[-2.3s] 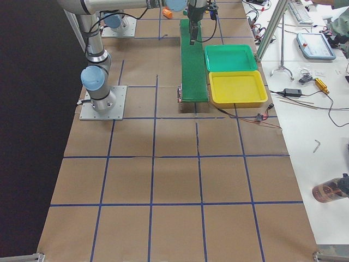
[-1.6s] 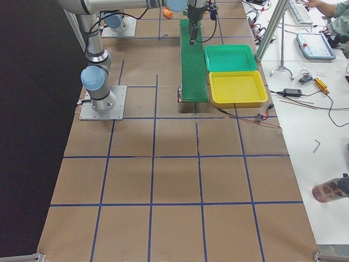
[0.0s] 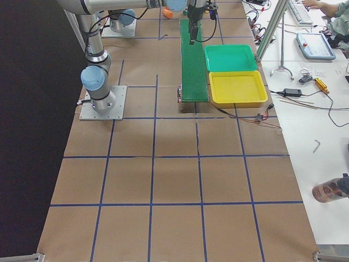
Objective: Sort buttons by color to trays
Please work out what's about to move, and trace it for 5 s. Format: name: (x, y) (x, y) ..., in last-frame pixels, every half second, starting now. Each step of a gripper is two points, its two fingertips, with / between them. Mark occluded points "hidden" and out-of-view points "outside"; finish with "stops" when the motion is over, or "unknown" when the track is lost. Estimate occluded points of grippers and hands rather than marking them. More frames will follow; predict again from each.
robot's left gripper: outside (174, 5)/(165, 8) (172, 13)/(164, 16) (171, 14)/(166, 16) (176, 6)/(172, 8) (185, 7)/(180, 7) (191, 18)/(185, 18) (190, 21)/(184, 20) (193, 10)/(182, 10) outside outside
robot's right gripper: (190, 34)/(191, 44) (190, 34)/(191, 44) (190, 34)/(191, 44) (190, 34)/(191, 45) (187, 36)/(191, 46) (184, 39)/(194, 48) (180, 40)/(195, 45) (184, 44)/(200, 45) (186, 45)/(201, 45) (185, 46)/(200, 45) (183, 47)/(198, 47)

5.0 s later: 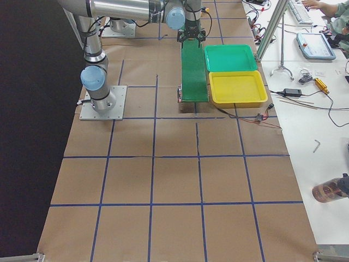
orange cylinder: hidden (191, 38) (191, 42) (191, 46) (192, 51) (192, 55) (192, 60) (192, 65) (193, 70) (193, 76) (193, 81)
robot's left gripper: outside (172, 4)/(163, 4) (171, 7)/(164, 7) (173, 2)/(168, 2) outside (192, 9)/(186, 8) (192, 22)/(186, 21) (195, 18)/(185, 18) (192, 1)/(182, 2) outside outside/(186, 1)

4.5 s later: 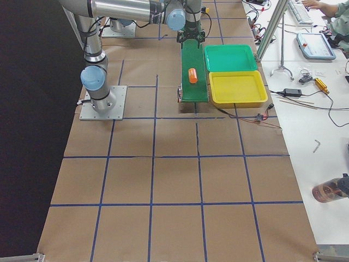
orange cylinder: (193, 76) (193, 82) (193, 89) (193, 101) (194, 113) (194, 123) (193, 123) (189, 124) (186, 124) stops
orange cylinder: hidden hidden (191, 41) (192, 45) (192, 49) (192, 54) (192, 58) (192, 63) (193, 68) (193, 73) (193, 79)
robot's left gripper: outside outside/(186, 2) (192, 1)/(185, 4) (190, 3)/(186, 4) outside (196, 9)/(191, 9) (192, 22)/(187, 21) (195, 19)/(184, 18) (195, 6)/(185, 8) (190, 5)/(180, 4) (190, 11)/(180, 9)

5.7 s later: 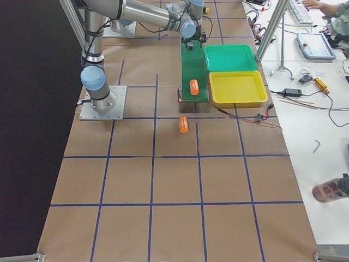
orange cylinder: (194, 87) (195, 94) (195, 105) (196, 121) stops
green push button: (190, 46) (191, 50) (192, 54) (193, 58) (200, 58) (206, 57) (211, 57) (215, 57) (219, 58) stops
green push button: hidden hidden hidden hidden hidden hidden hidden hidden (193, 44) (193, 47) (193, 52)
robot's left gripper: (189, 12)/(185, 12) (189, 6)/(185, 6) (192, 13)/(187, 13) (194, 23)/(189, 23) (198, 18)/(188, 19) (202, 6)/(193, 9) (201, 5)/(192, 8) (200, 10)/(192, 13) (199, 13)/(193, 14) (198, 10)/(194, 12) (196, 10)/(191, 10)
robot's right gripper: (186, 47)/(199, 47) (184, 49)/(197, 49) (185, 52)/(198, 53) (188, 59)/(198, 59) (193, 64)/(200, 64) (202, 59)/(208, 59) (215, 51)/(221, 50) (213, 46)/(225, 45) (200, 41)/(214, 42) (192, 42)/(206, 44) (190, 44)/(202, 46)

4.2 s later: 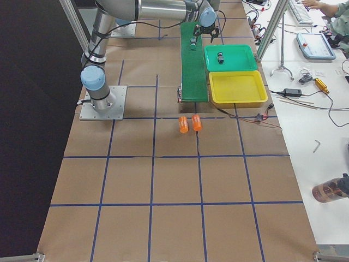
green push button: (193, 44) (193, 49) (194, 53) (194, 57) (201, 56) (210, 53) (217, 52) (216, 56) (214, 60) stops
yellow push button: hidden hidden hidden hidden hidden hidden (189, 35) (189, 40) (190, 44) (190, 48) (190, 53)
robot's left gripper: (198, 13)/(194, 14) (197, 8)/(192, 9) (194, 14)/(190, 15) (191, 22)/(185, 22) (195, 17)/(184, 17) (197, 3)/(188, 6) outside/(197, 1) (208, 3)/(202, 7) (206, 8)/(200, 11) (204, 7)/(201, 8) (200, 6)/(196, 6)
robot's right gripper: (196, 41)/(210, 43) (192, 43)/(205, 45) (188, 47)/(201, 49) (190, 57)/(202, 58) (194, 64)/(200, 65) (201, 62)/(207, 62) (214, 53)/(220, 52) (210, 52)/(222, 51) (202, 47)/(215, 49) (189, 46)/(203, 49) (185, 48)/(198, 50)

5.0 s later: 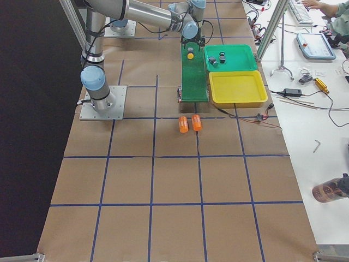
yellow push button: (190, 54) (192, 59) (194, 64) (201, 67) (212, 69) (221, 75) (225, 82) stops
yellow push button: hidden hidden hidden hidden hidden hidden hidden hidden (193, 47) (193, 50) (194, 55)
robot's left gripper: (200, 7)/(196, 7) (195, 19)/(190, 19) (194, 25)/(189, 24) (194, 25)/(187, 25) (195, 14)/(183, 13) outside outside outside stops
robot's right gripper: (185, 48)/(198, 50) (185, 55)/(198, 56) (186, 63)/(198, 64) (193, 70)/(199, 70) (204, 70)/(210, 70) (221, 74)/(227, 74) (218, 71)/(231, 70) (200, 55)/(214, 56) (188, 50)/(202, 51) (188, 45)/(201, 46) (185, 51)/(198, 52)

